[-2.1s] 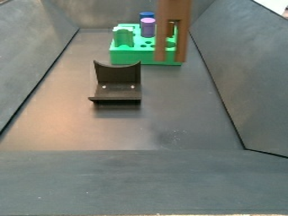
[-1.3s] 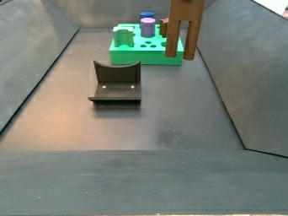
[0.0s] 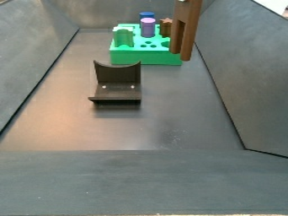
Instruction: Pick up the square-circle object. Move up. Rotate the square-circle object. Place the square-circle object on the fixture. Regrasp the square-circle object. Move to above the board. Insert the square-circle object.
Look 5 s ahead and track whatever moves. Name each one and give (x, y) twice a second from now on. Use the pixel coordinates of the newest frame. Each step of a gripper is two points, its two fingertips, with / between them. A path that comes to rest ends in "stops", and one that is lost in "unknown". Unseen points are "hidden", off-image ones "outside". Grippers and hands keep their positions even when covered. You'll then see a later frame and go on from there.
brown two-pronged square-circle object: (185, 23) (185, 24) (186, 29) (182, 49) (180, 62) stops
gripper: outside outside (197, 6)/(179, 6) (191, 35)/(175, 35) (197, 50)/(162, 51) (202, 26)/(164, 25) (204, 19)/(167, 20) (200, 17)/(171, 23) (195, 16)/(176, 25) (188, 14)/(184, 27) (181, 14)/(191, 27)

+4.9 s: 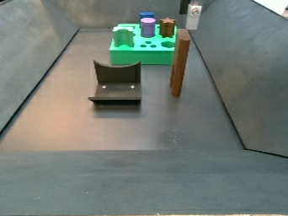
brown two-pronged square-circle object: (180, 62) (180, 62) (180, 62) (180, 62) (180, 62) (180, 62) (180, 62) (181, 54) (183, 35) (187, 17) (190, 0)
gripper: (183, 14)/(190, 27) (176, 14)/(197, 27) (171, 15)/(202, 26) (168, 17)/(205, 24) (166, 19)/(206, 22) (167, 24)/(206, 24) (165, 49)/(200, 49) (172, 48)/(188, 48) (176, 21)/(194, 23) outside outside

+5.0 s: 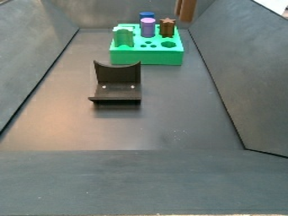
brown two-pronged square-circle object: (190, 0) (187, 0) hidden hidden hidden hidden hidden hidden (160, 0) (164, 0) (168, 1)

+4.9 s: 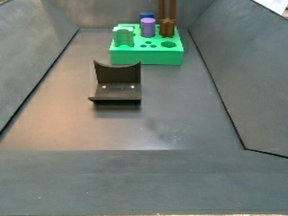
brown two-pronged square-circle object: (167, 0) (170, 5) (168, 6) (168, 6) (166, 5) (165, 8) (167, 8) (168, 8) (170, 12) (169, 16) (169, 18)
gripper: outside outside outside outside outside outside outside outside (170, 1)/(170, 4) (170, 7)/(170, 10) (166, 11)/(166, 14)

